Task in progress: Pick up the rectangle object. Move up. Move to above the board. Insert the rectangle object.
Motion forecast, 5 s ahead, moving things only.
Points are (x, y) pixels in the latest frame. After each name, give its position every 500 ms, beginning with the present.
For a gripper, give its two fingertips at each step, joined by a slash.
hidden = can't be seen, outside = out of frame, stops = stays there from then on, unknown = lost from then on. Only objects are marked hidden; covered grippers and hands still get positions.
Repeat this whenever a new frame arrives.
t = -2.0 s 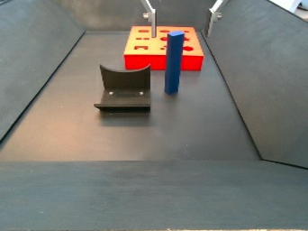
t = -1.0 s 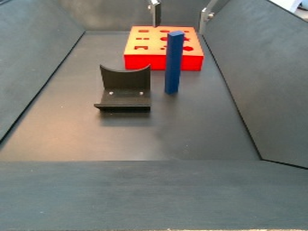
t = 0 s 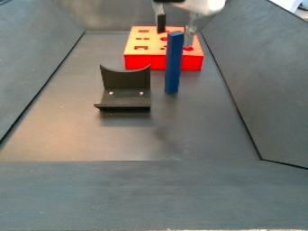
blue rectangular block: (174, 62) (175, 63) (175, 62) (176, 61) (175, 48) (174, 34) (174, 20) (173, 10) (174, 4) (173, 0) hidden
gripper: (162, 34)/(186, 46) (169, 46)/(184, 54) (172, 47)/(182, 53) (172, 45)/(183, 50) (171, 38)/(182, 43) (173, 16)/(184, 20) outside outside outside outside outside

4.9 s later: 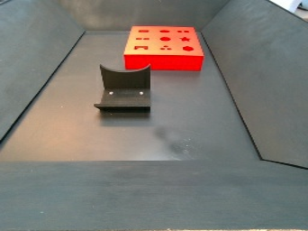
blue rectangular block: hidden hidden (176, 2) (176, 4) (176, 6) (175, 7) (173, 7) (166, 6) (160, 8) (154, 8) (151, 10)

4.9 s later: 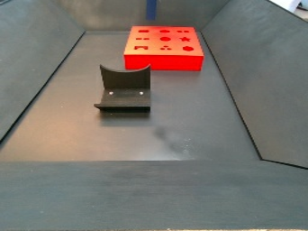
blue rectangular block: (151, 9) (149, 12) (145, 14) (141, 14) (142, 14) (144, 14) (144, 15) (143, 15) (141, 14) (144, 14) (145, 15)

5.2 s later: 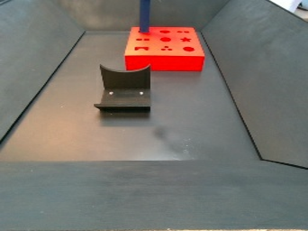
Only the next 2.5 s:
blue rectangular block: (145, 15) (146, 17) (144, 20) stops
gripper: outside outside/(147, 3) (146, 8)/(144, 12) stops

